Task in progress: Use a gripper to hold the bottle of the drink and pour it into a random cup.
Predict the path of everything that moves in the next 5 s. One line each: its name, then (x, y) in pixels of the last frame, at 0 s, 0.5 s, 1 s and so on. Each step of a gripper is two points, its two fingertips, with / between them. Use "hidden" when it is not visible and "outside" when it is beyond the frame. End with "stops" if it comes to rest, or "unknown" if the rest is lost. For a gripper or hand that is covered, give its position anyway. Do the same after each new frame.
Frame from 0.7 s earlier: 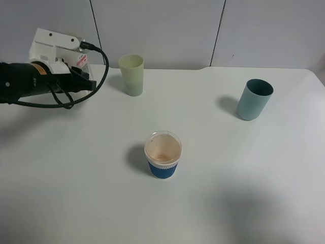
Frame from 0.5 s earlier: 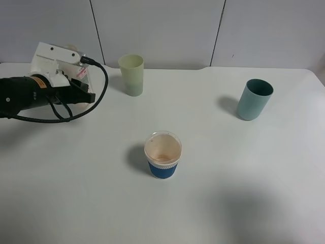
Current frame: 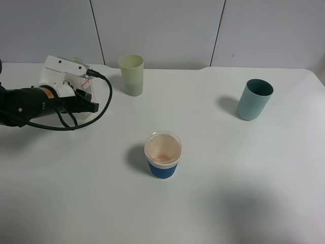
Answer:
black gripper: (97, 108)/(90, 96) (99, 108)/(90, 97) (99, 108)/(89, 98) (93, 97)/(84, 87) (74, 65)/(60, 58) (41, 42)/(33, 34) outside outside outside outside outside

